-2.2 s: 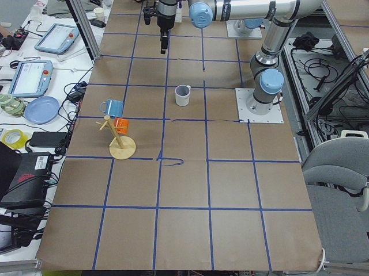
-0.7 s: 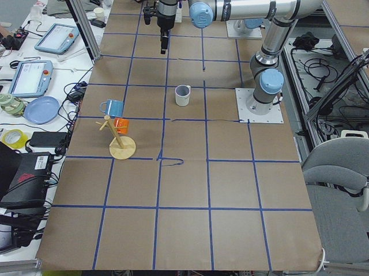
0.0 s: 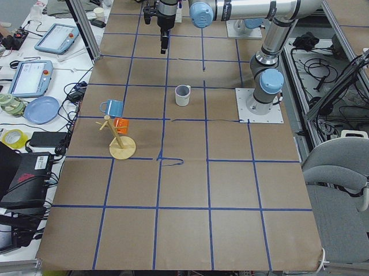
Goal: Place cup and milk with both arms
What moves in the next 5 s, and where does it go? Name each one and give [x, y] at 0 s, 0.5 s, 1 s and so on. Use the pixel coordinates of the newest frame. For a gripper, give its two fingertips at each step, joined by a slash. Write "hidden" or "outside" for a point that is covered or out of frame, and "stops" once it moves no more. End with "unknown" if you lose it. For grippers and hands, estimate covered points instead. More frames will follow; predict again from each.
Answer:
white cup: [183, 95] [183, 95] [183, 95] [183, 95] [183, 95] [183, 95] [179, 94] [173, 85] [168, 67] [172, 56] [173, 54]
left gripper: [163, 53]/[164, 48] [163, 55]/[165, 50] [166, 64]/[167, 58] [175, 88]/[175, 82] [179, 94]/[179, 88] [184, 101]/[184, 94] [181, 98]/[181, 93] [174, 87]/[175, 84] [170, 69]/[171, 66] [174, 58]/[174, 56] [175, 55]/[175, 52]

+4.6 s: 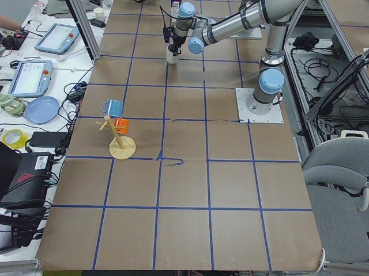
left gripper: [175, 56]/[175, 53] [174, 55]/[176, 52] [174, 54]/[176, 50] [171, 55]/[174, 49] [168, 54]/[169, 48] stops

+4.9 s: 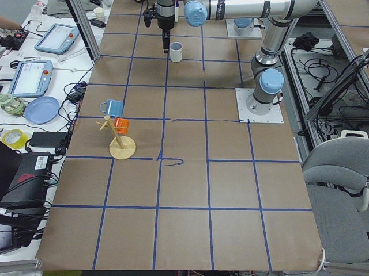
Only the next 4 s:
blue and white milk carton: [174, 10] [174, 17] [175, 24] [176, 30] stops
right gripper: [174, 3]/[174, 1] [174, 10]/[174, 7] [175, 16]/[175, 13] [176, 22]/[176, 19] [176, 24]/[176, 20] outside outside outside outside

